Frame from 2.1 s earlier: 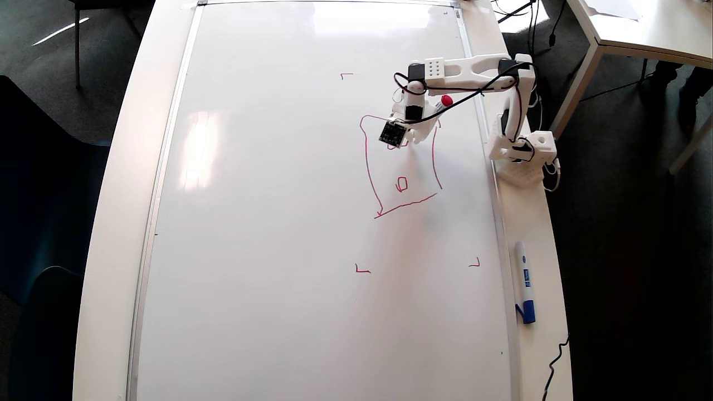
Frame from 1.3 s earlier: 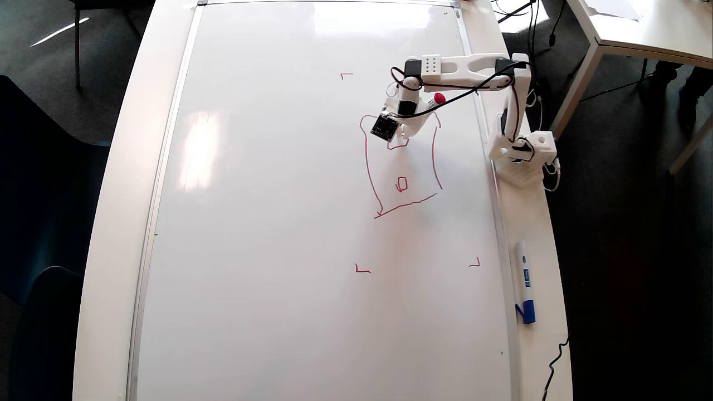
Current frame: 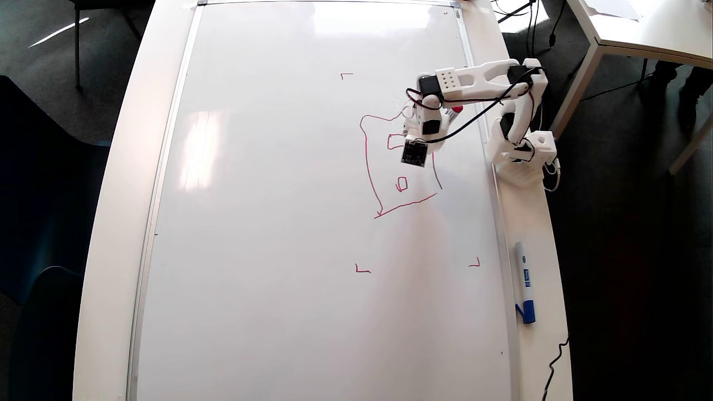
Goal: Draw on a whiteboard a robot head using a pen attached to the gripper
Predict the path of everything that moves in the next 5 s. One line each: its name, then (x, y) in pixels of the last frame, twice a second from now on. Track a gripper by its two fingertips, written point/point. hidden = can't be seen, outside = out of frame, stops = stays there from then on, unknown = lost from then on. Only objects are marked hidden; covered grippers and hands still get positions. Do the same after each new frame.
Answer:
red marker pen: (438, 130) (442, 139) (432, 143) (430, 145) (428, 145) (426, 144) (424, 131) (433, 131) stops
gripper: (418, 155)/(418, 154) (421, 165)/(421, 165) (410, 169)/(410, 169) (408, 169)/(408, 169) (411, 171)/(411, 171) (410, 168)/(410, 168) (411, 155)/(411, 155) (423, 156)/(423, 155) (428, 165)/(428, 165) (417, 169)/(417, 168) (412, 171)/(412, 170)

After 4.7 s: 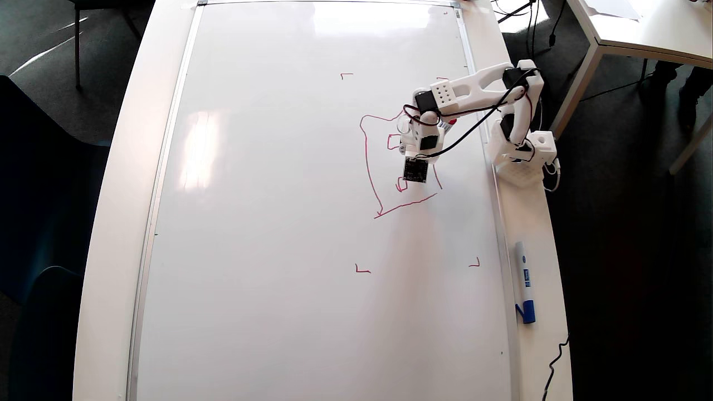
red marker pen: (433, 143) (433, 132) (424, 128) (404, 134) (396, 141) (391, 146) (382, 148) (374, 148) (373, 141) (376, 139) (375, 146)
gripper: (413, 170)/(413, 170) (410, 167)/(410, 167) (398, 154)/(398, 154) (376, 159)/(376, 159) (370, 167)/(370, 167) (369, 170)/(369, 170) (362, 171)/(362, 171) (345, 171)/(345, 171) (343, 158)/(343, 158) (350, 160)/(350, 159) (353, 175)/(353, 175)

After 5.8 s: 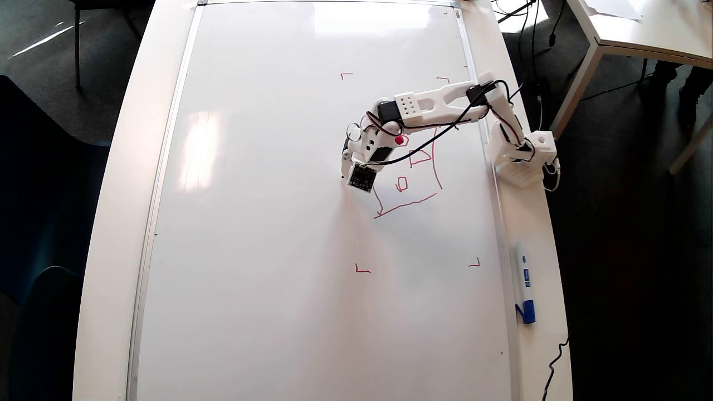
red marker pen: (372, 158) (371, 156) (369, 158) (367, 155) (374, 140) (375, 137) (376, 129) (407, 120) (433, 104) (450, 85) (468, 66)
gripper: (343, 181)/(343, 181) (338, 163)/(338, 163) (342, 180)/(342, 179) (340, 172)/(340, 172) (350, 159)/(350, 159) (351, 158)/(351, 158) (340, 151)/(340, 151) (366, 142)/(366, 142) (410, 139)/(410, 139) (399, 111)/(399, 111) (454, 64)/(454, 64)

